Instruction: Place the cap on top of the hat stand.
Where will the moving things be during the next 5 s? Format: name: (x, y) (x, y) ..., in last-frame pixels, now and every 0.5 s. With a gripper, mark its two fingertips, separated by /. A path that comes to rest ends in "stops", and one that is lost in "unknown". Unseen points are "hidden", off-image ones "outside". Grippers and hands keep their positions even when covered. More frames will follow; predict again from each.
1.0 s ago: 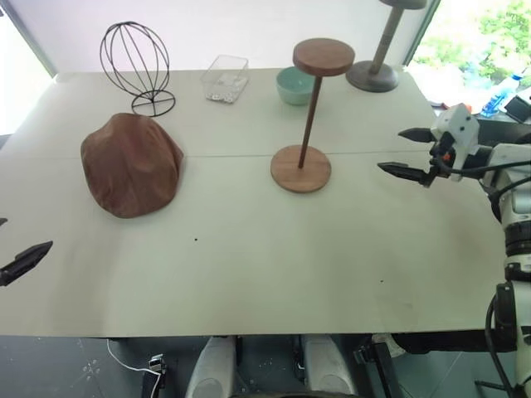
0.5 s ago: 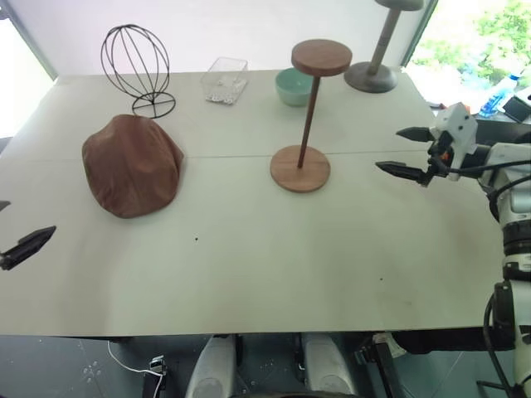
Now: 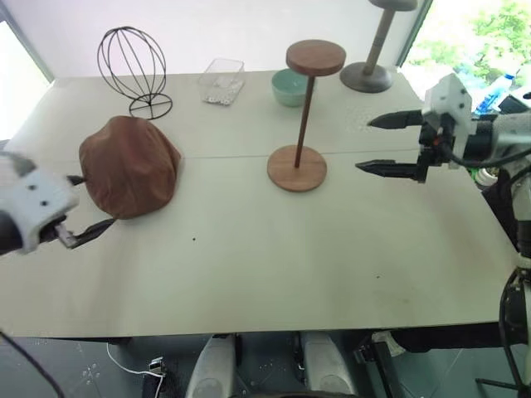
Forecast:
brown flat cap: (131, 166) (131, 166) (131, 166) (131, 166) (132, 161) (134, 152) (135, 143) (187, 0) (313, 30) (319, 54) (316, 69)
left gripper: (85, 178)/(116, 219) (112, 172)/(149, 211) (116, 178)/(148, 209) (116, 189)/(140, 213) (121, 182)/(138, 200) (124, 167)/(135, 180) (127, 152)/(133, 159) outside (271, 22)/(265, 35) (293, 50)/(287, 61) (274, 56)/(274, 88)
right gripper: (367, 124)/(355, 165) (335, 131)/(323, 172) (337, 118)/(319, 158) (323, 127)/(314, 173) (326, 124)/(316, 171) (333, 117)/(320, 164) (339, 111)/(324, 157) (426, 56)/(396, 95) (431, 46)/(399, 88) (426, 46)/(393, 84) (409, 60)/(380, 100)

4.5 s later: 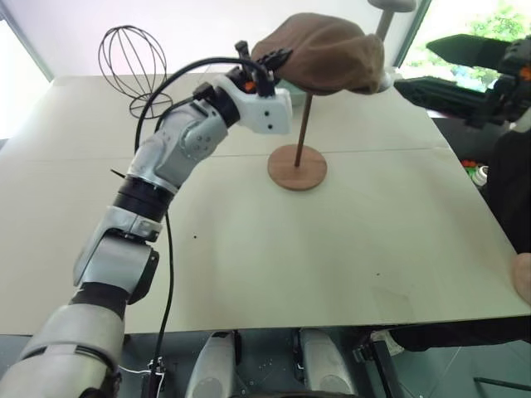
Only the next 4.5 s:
brown flat cap: (319, 54) (316, 69) (313, 84) (307, 87) (304, 87) (303, 86) (305, 80) (285, 59) (304, 78) (300, 85)
left gripper: (293, 50)/(287, 61) (274, 56)/(274, 88) (256, 63)/(261, 116) (187, 84)/(200, 131) (156, 100)/(156, 129) (168, 99)/(168, 128) (167, 88)/(169, 118) (158, 83)/(163, 111) (128, 53)/(134, 78) (118, 44)/(127, 66)
right gripper: (426, 46)/(393, 84) (409, 60)/(380, 100) (393, 75)/(367, 116) (360, 89)/(334, 134) (305, 91)/(280, 147) (310, 87)/(280, 135) (293, 91)/(292, 108) (290, 50)/(295, 68) (319, 87)/(324, 104) (329, 84)/(316, 133)

